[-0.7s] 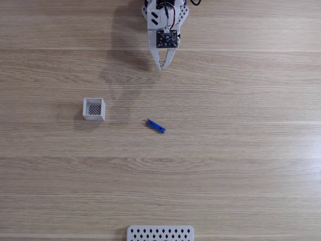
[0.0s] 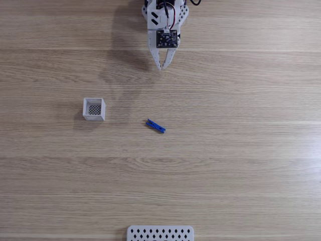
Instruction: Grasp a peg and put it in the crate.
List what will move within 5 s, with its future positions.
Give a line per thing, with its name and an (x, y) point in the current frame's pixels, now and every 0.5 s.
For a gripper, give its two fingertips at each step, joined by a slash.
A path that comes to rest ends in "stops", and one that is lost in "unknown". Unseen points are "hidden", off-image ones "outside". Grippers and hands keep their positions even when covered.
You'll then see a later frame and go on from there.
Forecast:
blue clothes peg: (155, 126) (155, 126) (155, 126) (155, 126) (155, 126) (155, 126) (155, 126) (155, 126) (155, 126) (150, 134) (138, 148)
gripper: (161, 69)/(161, 69) (161, 69)/(161, 69) (161, 69)/(161, 69) (161, 69)/(161, 69) (161, 69)/(161, 69) (168, 68)/(168, 68) (149, 106)/(149, 106) (153, 128)/(157, 124) (154, 127)/(161, 119) (154, 128)/(156, 126) (137, 148)/(139, 147)

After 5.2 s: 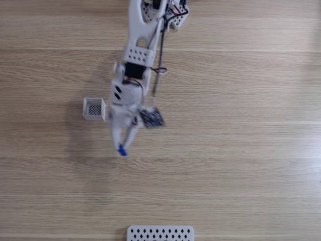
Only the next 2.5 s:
blue clothes peg: (121, 149) (76, 122) (77, 108) (90, 107) (95, 108) (93, 110)
gripper: (116, 150)/(119, 150) (75, 122)/(78, 124) (76, 109)/(79, 110) (79, 107)/(83, 110) (79, 107)/(84, 111) (79, 106)/(80, 106)

